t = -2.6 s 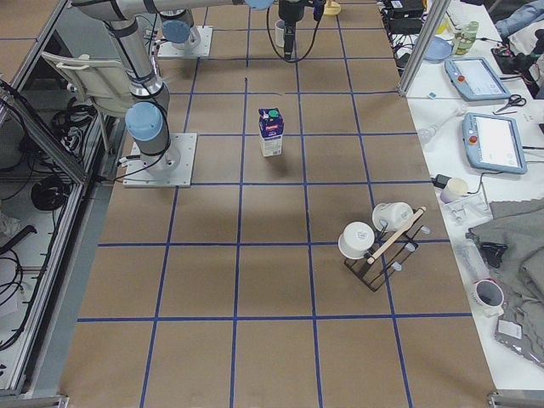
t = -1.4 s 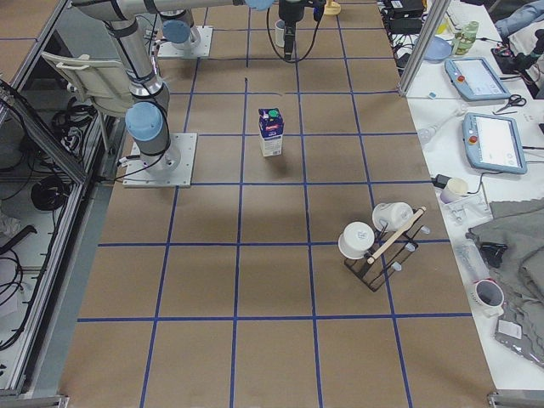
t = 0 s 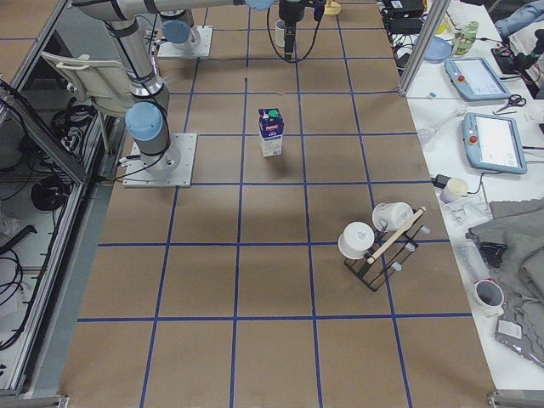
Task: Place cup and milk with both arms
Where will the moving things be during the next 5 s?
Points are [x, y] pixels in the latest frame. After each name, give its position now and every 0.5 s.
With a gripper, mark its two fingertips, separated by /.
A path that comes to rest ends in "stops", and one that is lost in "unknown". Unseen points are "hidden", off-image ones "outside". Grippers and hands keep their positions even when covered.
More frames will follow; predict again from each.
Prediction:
white cup: [283, 34] [283, 34] [283, 34] [283, 34] [283, 34] [284, 33] [288, 31] [292, 28] [299, 31] [308, 42] [308, 65]
robot's left gripper: outside outside outside [286, 6]/[292, 17] [281, 15]/[287, 25] [277, 21]/[283, 29] [278, 27]/[282, 33] [284, 28]/[284, 28] [296, 19]/[297, 19] [303, 37]/[303, 37] [302, 63]/[302, 64]

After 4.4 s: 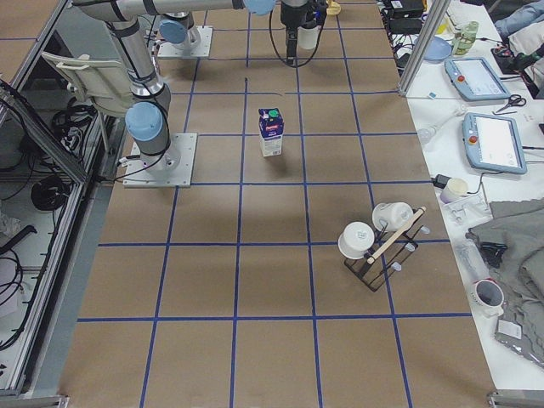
blue and white milk carton: [271, 133] [271, 133] [271, 133] [271, 133] [271, 133] [271, 133] [272, 132] [273, 132] [281, 121] [294, 103] [306, 87]
white cup: [308, 37] [308, 62] [308, 71] [307, 78] [306, 82] [306, 82] [306, 82] [306, 82] hidden hidden hidden
robot's left gripper: [302, 31]/[302, 31] [301, 58]/[302, 59] [299, 75]/[300, 75] [297, 74]/[301, 78] [302, 55]/[314, 63] [311, 22]/[320, 31] [311, 4]/[316, 12] outside/[312, 3] outside/[303, 3] stops
robot's right gripper: [290, 48]/[290, 64] [289, 49]/[289, 65] [289, 49]/[289, 65] [291, 55]/[292, 71] [291, 87]/[295, 104] [277, 109]/[284, 124] [268, 114]/[275, 128] [269, 115]/[274, 124] [282, 107]/[284, 114] [297, 86]/[297, 92] [305, 71]/[305, 77]

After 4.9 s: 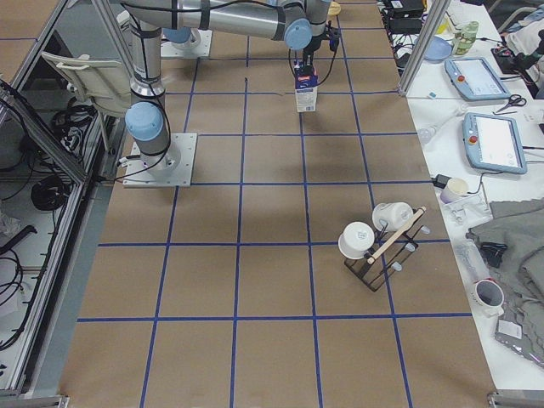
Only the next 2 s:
robot's right gripper: [304, 72]/[304, 78] [307, 71]/[307, 77] [309, 66]/[310, 79] [308, 48]/[310, 63] [296, 42]/[299, 57]

